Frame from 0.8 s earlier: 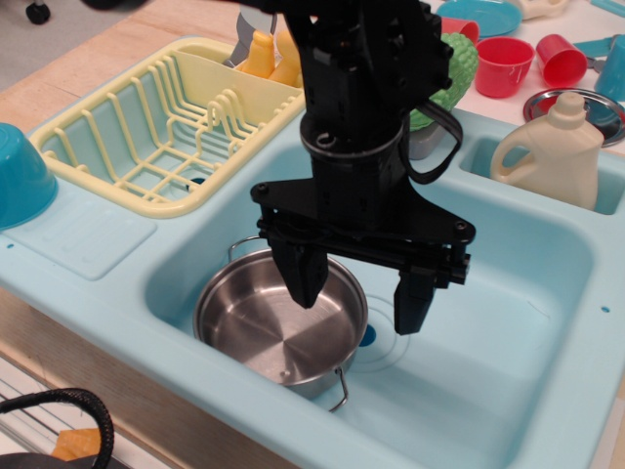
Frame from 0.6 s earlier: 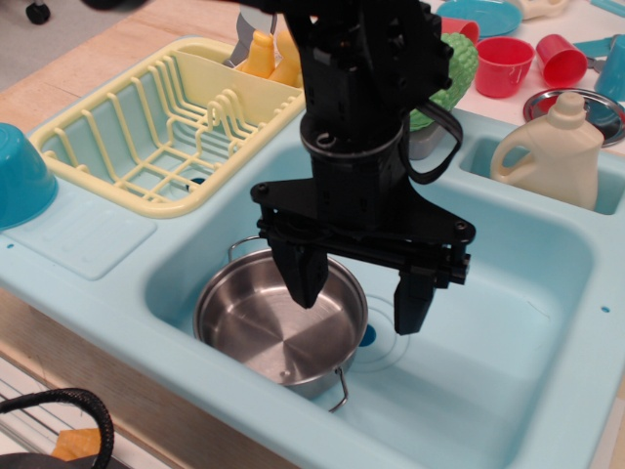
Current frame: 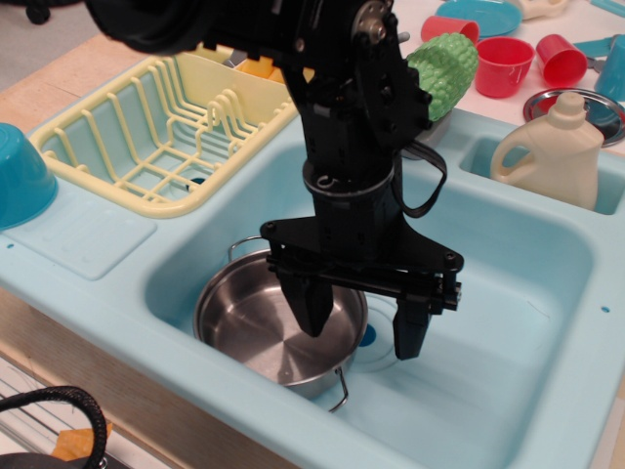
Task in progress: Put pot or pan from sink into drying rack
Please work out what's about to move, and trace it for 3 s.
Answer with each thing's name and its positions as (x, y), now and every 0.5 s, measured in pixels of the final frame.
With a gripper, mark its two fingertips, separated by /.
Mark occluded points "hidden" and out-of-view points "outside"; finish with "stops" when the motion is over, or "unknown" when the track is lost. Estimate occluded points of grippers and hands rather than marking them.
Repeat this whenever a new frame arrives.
steel pot with two handles: (281, 324) (284, 319) (300, 292) (304, 259) (260, 207) (217, 154) (173, 102)
black robot gripper: (313, 334)/(406, 357) (328, 348)/(382, 362) (355, 327)/(388, 337) (367, 298)/(384, 306) (320, 240)/(335, 246) (273, 181)/(287, 187) (227, 123)/(238, 128)

